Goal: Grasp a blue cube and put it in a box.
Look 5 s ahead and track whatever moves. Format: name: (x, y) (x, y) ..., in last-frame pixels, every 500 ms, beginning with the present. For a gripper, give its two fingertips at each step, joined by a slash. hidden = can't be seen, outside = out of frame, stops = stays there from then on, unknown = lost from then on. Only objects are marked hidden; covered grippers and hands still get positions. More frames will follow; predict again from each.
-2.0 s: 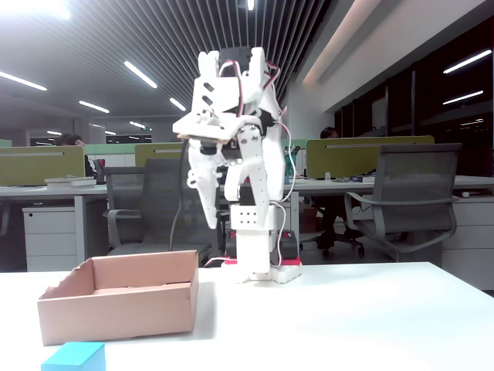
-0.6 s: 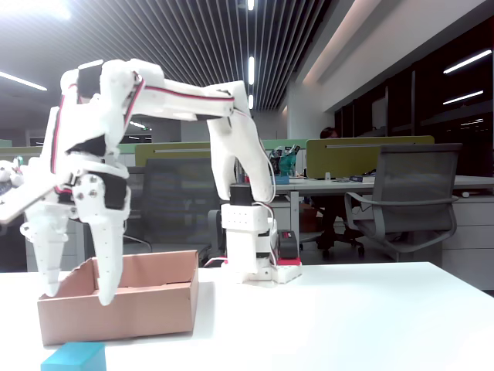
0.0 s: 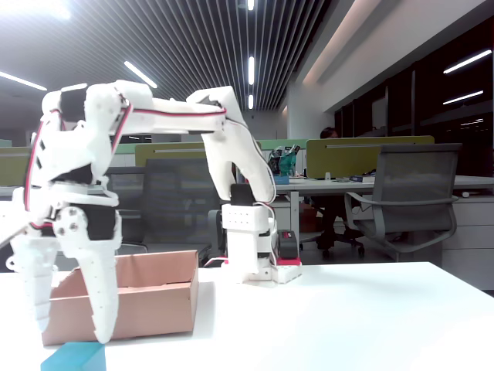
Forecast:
blue cube: (74, 365) (74, 365) (74, 365) (73, 365) (69, 365) (66, 365) (65, 365) (69, 315) (86, 251) (111, 221) (142, 240)
white robot gripper: (42, 331)/(103, 342) (34, 338)/(113, 346) (44, 354)/(120, 361) (45, 366)/(111, 369) (46, 366)/(101, 369) (48, 366)/(92, 369) (47, 366)/(91, 369) (51, 312)/(90, 324) (75, 250)/(102, 257) (105, 223)/(121, 227) (137, 242)/(150, 245)

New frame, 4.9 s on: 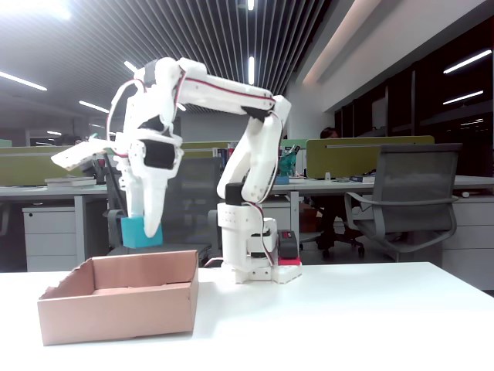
blue cube: (141, 232) (143, 274) (145, 294) stops
white robot gripper: (137, 233)/(150, 237) (139, 275)/(151, 281) (142, 300)/(155, 306) (146, 300)/(164, 306) (149, 299)/(173, 305) (141, 273)/(162, 280) (148, 248)/(171, 254) (166, 224)/(194, 227) (205, 217)/(233, 218) (234, 240)/(263, 241) (245, 270)/(270, 272)

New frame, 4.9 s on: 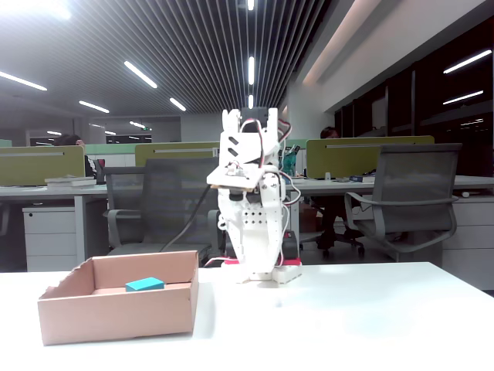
white robot gripper: (245, 268)/(269, 271) (245, 275)/(273, 278) (246, 282)/(276, 285) (246, 284)/(276, 287) (246, 284)/(289, 286) stops

